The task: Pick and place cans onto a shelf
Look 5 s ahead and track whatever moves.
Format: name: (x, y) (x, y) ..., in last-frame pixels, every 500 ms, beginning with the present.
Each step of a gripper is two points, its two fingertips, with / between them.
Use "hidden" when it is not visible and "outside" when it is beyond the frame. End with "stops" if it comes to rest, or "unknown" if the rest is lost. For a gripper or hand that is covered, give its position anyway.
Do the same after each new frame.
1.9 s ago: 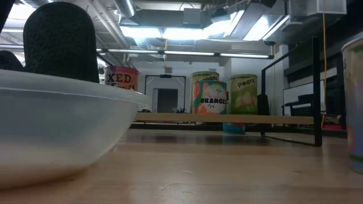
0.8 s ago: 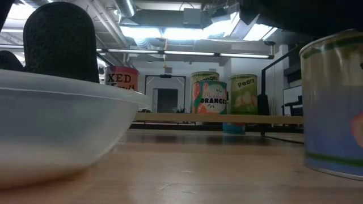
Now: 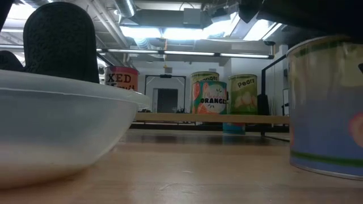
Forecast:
peaches can: (331, 108) (333, 44) (295, 0) hidden hidden hidden (142, 46) (149, 63) (164, 70) (171, 90) (166, 93)
robot's left gripper: outside outside outside outside outside outside (136, 28)/(136, 28) (137, 45)/(137, 45) (162, 49)/(162, 49) (166, 70)/(166, 70) (163, 75)/(162, 75)

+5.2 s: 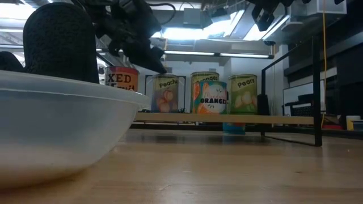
robot's left gripper: (164, 74)/(162, 74) (167, 73)/(165, 73) (170, 27)/(169, 26) outside outside outside outside outside outside outside outside

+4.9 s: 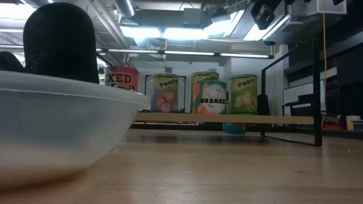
yellow pineapple rings can: hidden (115, 0) (205, 39) (191, 113) (177, 133) (175, 139) (177, 141) stops
robot's left gripper: outside outside (184, 28)/(183, 28) (167, 111)/(165, 112) (170, 114)/(162, 115) (173, 113)/(162, 114) (181, 110)/(175, 108) (219, 86)/(229, 74) (198, 98)/(212, 87) (193, 120)/(207, 112) (201, 142)/(216, 134)

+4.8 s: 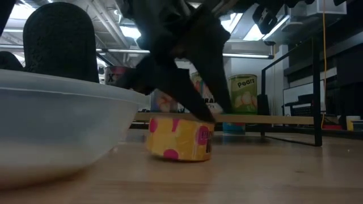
yellow pineapple rings can: (180, 139) (174, 143) (173, 142) (172, 111) (178, 72) (177, 51) (170, 74) (165, 97) (164, 104) stops
robot's left gripper: (202, 132)/(217, 124) (188, 147)/(203, 140) (179, 148)/(180, 148) (176, 117)/(176, 117) (194, 18)/(194, 18) (175, 39)/(175, 39) (165, 68)/(165, 68) (159, 96)/(159, 96) (160, 100)/(159, 100) (160, 100)/(159, 99) (164, 66)/(163, 63)
robot's right gripper: outside outside outside outside outside outside outside outside/(242, 1) stops

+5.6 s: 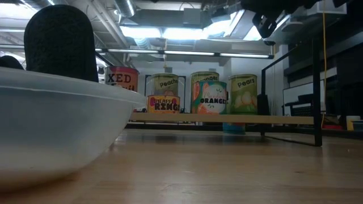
robot's right gripper: (240, 2)/(239, 5) (232, 11)/(232, 13) (232, 11)/(231, 13) (231, 11)/(230, 13) (231, 11)/(230, 13) (230, 7)/(226, 16) (221, 6)/(222, 17) (237, 55)/(241, 59) (235, 88)/(240, 92) (232, 99)/(237, 103) (232, 107)/(235, 110)

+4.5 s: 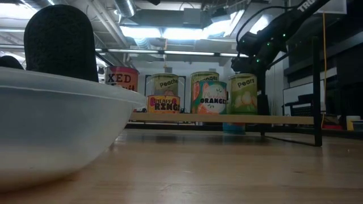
blue tomatoes can: (234, 117) (232, 117) (231, 116) (225, 116) hidden hidden hidden (185, 115) stops
robot's left gripper: (157, 5)/(156, 1) (157, 5)/(156, 1) (157, 5)/(156, 1) (159, 4)/outside (164, 4)/(163, 0) (165, 8)/(166, 6) (166, 13)/(167, 10) (166, 13)/(167, 10) (166, 13)/(167, 10) (166, 12)/(167, 10) (177, 13)/(178, 11)
robot's right gripper: (232, 99)/(237, 103) (232, 107)/(235, 110) (234, 110)/(234, 110) (227, 106)/(227, 106) (215, 98)/(215, 98) (201, 85)/(201, 85) (192, 100)/(192, 100) (192, 103)/(192, 103) (191, 103)/(193, 103) (190, 91)/(193, 93) (214, 33)/(216, 36)

